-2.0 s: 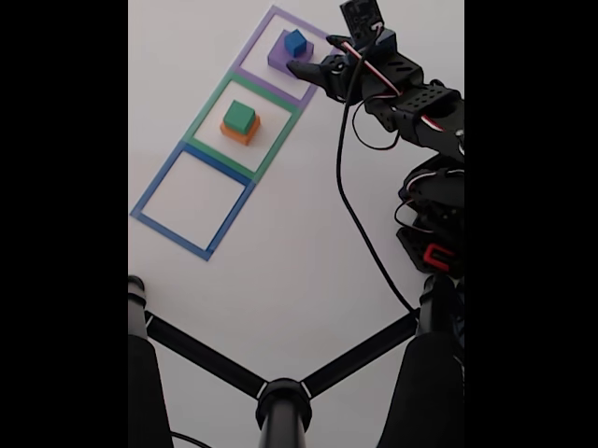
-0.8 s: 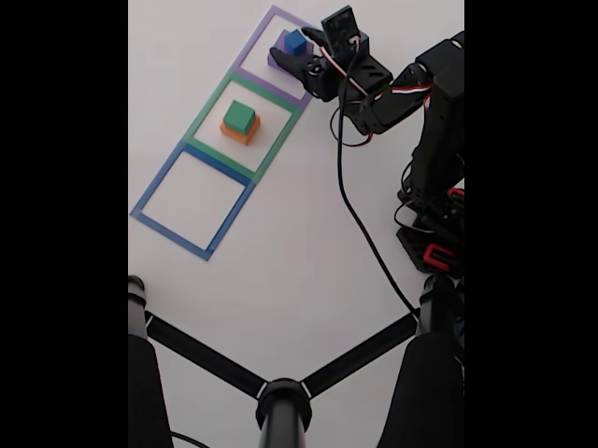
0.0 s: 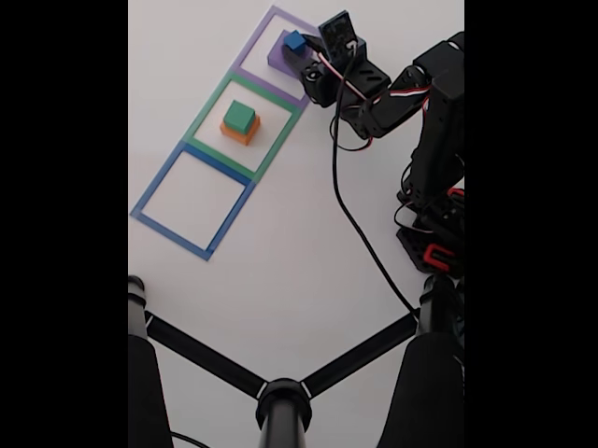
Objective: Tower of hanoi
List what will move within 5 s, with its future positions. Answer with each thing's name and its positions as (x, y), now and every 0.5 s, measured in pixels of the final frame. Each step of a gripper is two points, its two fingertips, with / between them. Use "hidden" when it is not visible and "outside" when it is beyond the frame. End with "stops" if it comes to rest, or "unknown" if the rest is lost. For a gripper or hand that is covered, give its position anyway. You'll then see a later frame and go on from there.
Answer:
small blue cube: (294, 42) (294, 41) (306, 42) (305, 68) (278, 84) (252, 99) (245, 101) (240, 105) stops
black robot gripper: (283, 48)/(303, 35) (284, 49)/(304, 35) (298, 53)/(315, 37) (296, 82)/(312, 61) (270, 97)/(286, 77) (242, 108)/(258, 87) (235, 110)/(250, 89) (229, 114)/(245, 92) (225, 119)/(242, 94) (218, 116)/(241, 79) (280, 60)/(295, 40)

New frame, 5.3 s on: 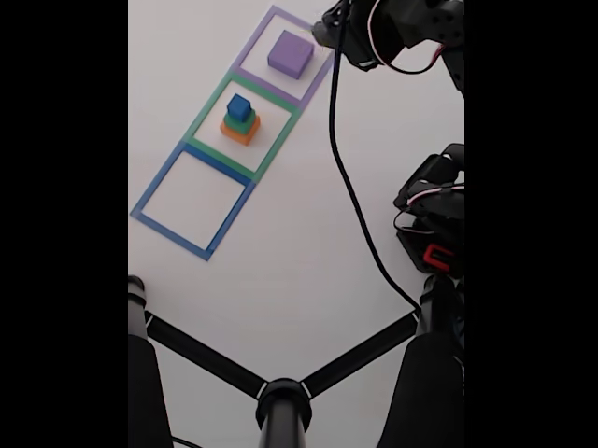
large purple block: (291, 54) (291, 54) (291, 54) (291, 54) (291, 54) (291, 54) (291, 54) (291, 51) (289, 44) (287, 38) (291, 30)
black robot gripper: (314, 31)/(324, 19) (318, 39)/(339, 17) (301, 55)/(342, 18) (287, 65)/(348, 21) (279, 69)/(332, 36) (272, 71)/(323, 36) (265, 72)/(314, 36) (268, 71)/(311, 41) (275, 60)/(311, 38) (275, 56)/(308, 30) (284, 52)/(311, 17)

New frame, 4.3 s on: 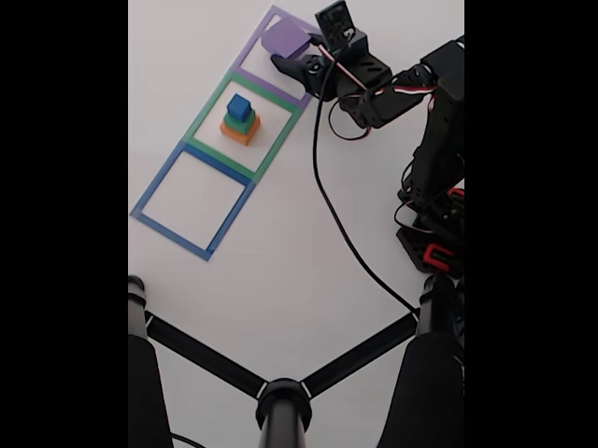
large purple block: (285, 40) (290, 33) (290, 38) (273, 92) (254, 142) (223, 174) (204, 186) (195, 193) (197, 197) stops
black robot gripper: (272, 57)/(307, 35) (281, 53)/(310, 22) (285, 63)/(311, 19) (272, 122)/(302, 60) (256, 170)/(280, 106) (224, 198)/(239, 150) (205, 209)/(215, 163) (197, 216)/(205, 172) (195, 220)/(203, 174) (194, 218)/(202, 167) (207, 182)/(217, 140)

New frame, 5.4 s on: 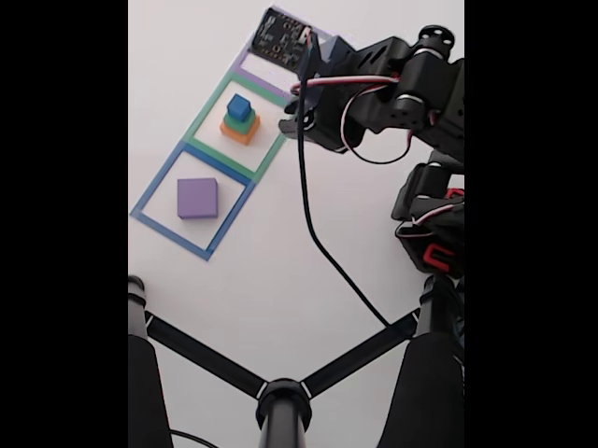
small blue cube: (239, 107) (239, 107) (239, 107) (239, 107) (239, 107) (240, 106) (240, 105) (240, 104) (255, 91) (277, 98) (283, 122)
black robot gripper: (279, 126)/(285, 109) (264, 130)/(281, 99) (242, 134)/(267, 91) (221, 128)/(249, 86) (220, 131)/(244, 90) (224, 125)/(244, 91) (228, 119)/(245, 92) (233, 114)/(246, 93) (249, 103)/(264, 81) (271, 112)/(286, 87) (278, 136)/(292, 108)

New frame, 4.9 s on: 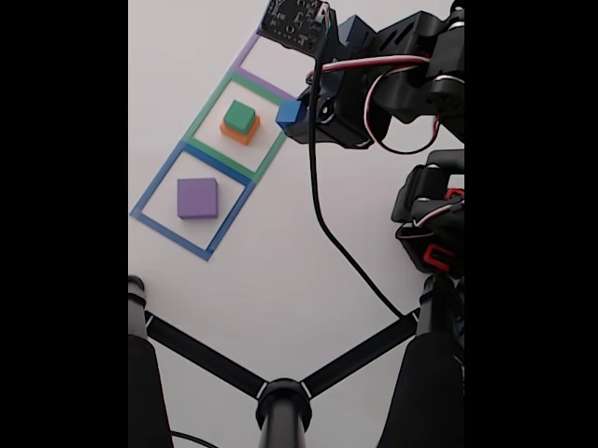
small blue cube: (290, 116) (255, 149) (221, 180) (206, 186) (195, 191) stops
black robot gripper: (285, 130)/(300, 102) (251, 163)/(262, 135) (217, 192)/(225, 167) (202, 198)/(209, 174) (191, 202)/(195, 180) (191, 203)/(195, 178) (185, 211)/(191, 176) (197, 162)/(202, 139) (248, 108)/(253, 95) (250, 106)/(264, 83) (238, 118)/(262, 79)

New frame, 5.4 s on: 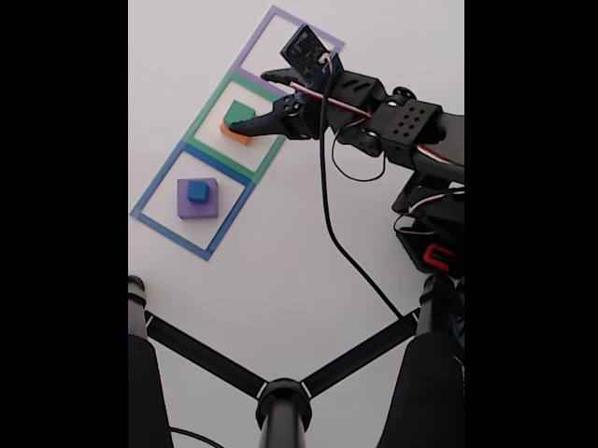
green cube: (239, 117) (239, 117) (239, 117) (239, 117) (240, 116) (241, 114) (236, 102) (285, 66) (325, 41) (337, 33) (312, 49)
black robot gripper: (229, 127)/(261, 76) (224, 131)/(254, 82) (223, 141)/(251, 92) (222, 147)/(248, 99) (224, 141)/(247, 101) (229, 128)/(248, 101) (225, 114)/(244, 87) (274, 81)/(295, 54) (313, 56)/(336, 31) (326, 45)/(348, 22) (299, 59)/(325, 39)

